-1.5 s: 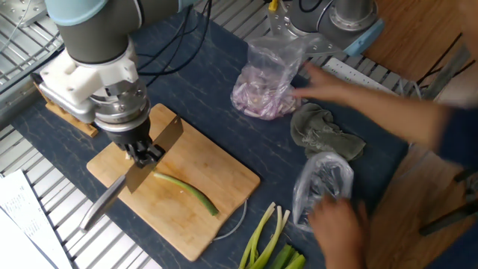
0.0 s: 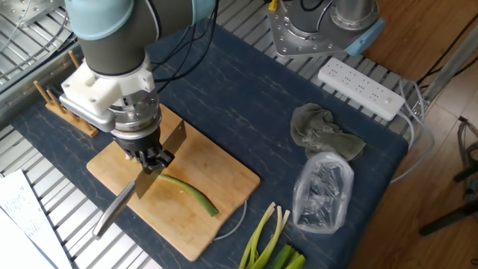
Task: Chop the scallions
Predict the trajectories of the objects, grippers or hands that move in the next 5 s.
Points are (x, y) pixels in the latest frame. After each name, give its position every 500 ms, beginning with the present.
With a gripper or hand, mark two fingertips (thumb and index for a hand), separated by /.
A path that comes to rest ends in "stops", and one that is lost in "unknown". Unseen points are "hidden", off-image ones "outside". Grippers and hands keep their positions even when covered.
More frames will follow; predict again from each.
steel cleaver: (148, 172) (146, 177) (144, 181) (146, 181) (152, 178) (151, 173) (151, 168) (151, 173) (154, 182) (153, 187) (152, 189)
single scallion stalk: (191, 190) (194, 193) (197, 196) stops
gripper: (151, 169)/(151, 169) (150, 175)/(149, 175) (147, 181)/(146, 181) (148, 180)/(147, 180) (155, 174)/(154, 174) (157, 163)/(156, 163) (154, 162)/(153, 162) (154, 167)/(153, 167) (159, 179)/(158, 178) (157, 185)/(157, 185) (157, 185)/(156, 184)

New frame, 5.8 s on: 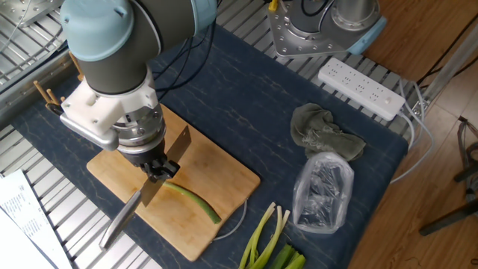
single scallion stalk: (195, 198) (195, 198) (195, 199) (194, 202) (193, 203) (190, 206) stops
gripper: (157, 178)/(156, 177) (159, 175)/(158, 175) (161, 174)/(160, 174) (159, 180)/(159, 180) (152, 186)/(151, 185) (148, 181)/(147, 181) (156, 182)/(156, 182) (164, 184)/(164, 183) (162, 183)/(161, 182) stops

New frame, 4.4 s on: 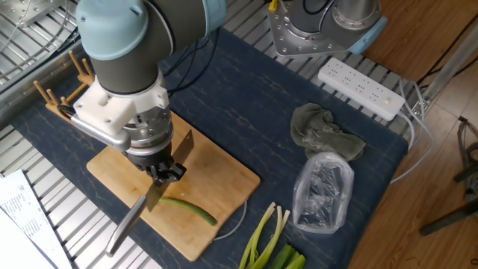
steel cleaver: (157, 186) (155, 188) (154, 191) (150, 188) (144, 181) (138, 174) (134, 166) (131, 158) (130, 154) (129, 150) (128, 147)
gripper: (161, 181)/(161, 181) (161, 181)/(160, 181) (159, 188)/(158, 187) (157, 190)/(156, 190) (149, 173)/(148, 173) (142, 169)/(141, 169) (138, 163)/(138, 163) (135, 150)/(134, 150) (133, 146)/(132, 146) (131, 143)/(131, 143) (131, 141)/(130, 141)

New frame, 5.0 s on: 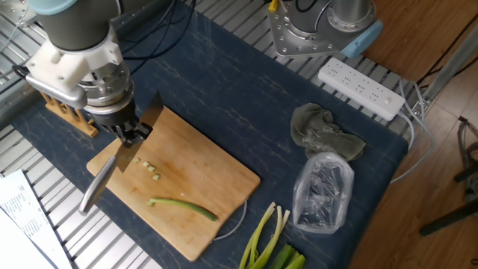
steel cleaver: (128, 147) (130, 154) (132, 161) (136, 176) (141, 202) (143, 205) (144, 195) (143, 190) (140, 189) (143, 190) (147, 185)
single scallion stalk: (185, 205) (185, 205) (185, 205) (185, 205) (187, 200) (195, 187) (198, 186) stops
hand on the left: outside outside outside outside (209, 208)/(194, 211) (232, 211)/(219, 212) (289, 238)/(275, 237) (312, 250)/(297, 247) outside outside outside
gripper: (131, 141)/(130, 141) (132, 141)/(131, 141) (133, 143)/(132, 143) (138, 166)/(137, 166) (144, 193)/(143, 193) (145, 203)/(145, 203) (146, 195)/(146, 195) (148, 185)/(147, 184) (142, 182)/(141, 181) (146, 184)/(146, 183) (154, 178)/(153, 178)

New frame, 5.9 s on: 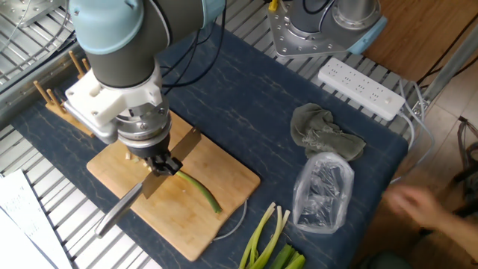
steel cleaver: (155, 177) (153, 176) (153, 177) (162, 172) (167, 170) (172, 167) (175, 167) (173, 169) (171, 174) (167, 180) (170, 186)
single scallion stalk: (199, 186) (199, 186) (199, 186) (199, 186) (199, 186) (199, 186) (199, 186) (199, 187) (197, 190) (206, 200) (208, 203)
hand on the right: (388, 197)/(386, 191) (356, 171)/(360, 165) (360, 169)/(365, 164) stops
gripper: (160, 170)/(160, 170) (158, 169)/(158, 169) (155, 172)/(155, 172) (167, 166)/(166, 166) (175, 162)/(175, 162) (181, 158)/(181, 157) (180, 161)/(179, 161) (178, 163)/(178, 162) (176, 167)/(175, 167) (173, 175)/(172, 175) (174, 178)/(173, 178)

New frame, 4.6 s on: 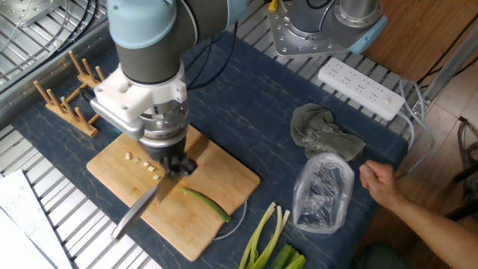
steel cleaver: (167, 182) (170, 187) (177, 185) (180, 188) (178, 189) (179, 191) (179, 195) (175, 211) (177, 208) (177, 203) (173, 193)
single scallion stalk: (208, 203) (208, 203) (208, 203) (208, 203) (208, 203) (208, 203) (208, 205) (222, 222) (222, 222) (212, 218) (187, 209)
hand on the left: outside outside outside outside outside outside outside outside (259, 220)/(240, 228) (241, 219)/(224, 226) (196, 215)/(184, 221)
gripper: (172, 176)/(171, 176) (176, 179)/(175, 178) (183, 176)/(183, 175) (185, 179)/(185, 179) (184, 181)/(184, 181) (185, 182)/(184, 182) (184, 187)/(184, 187) (183, 199)/(183, 198) (185, 201)/(184, 200) (185, 192)/(184, 192) (180, 185)/(179, 184)

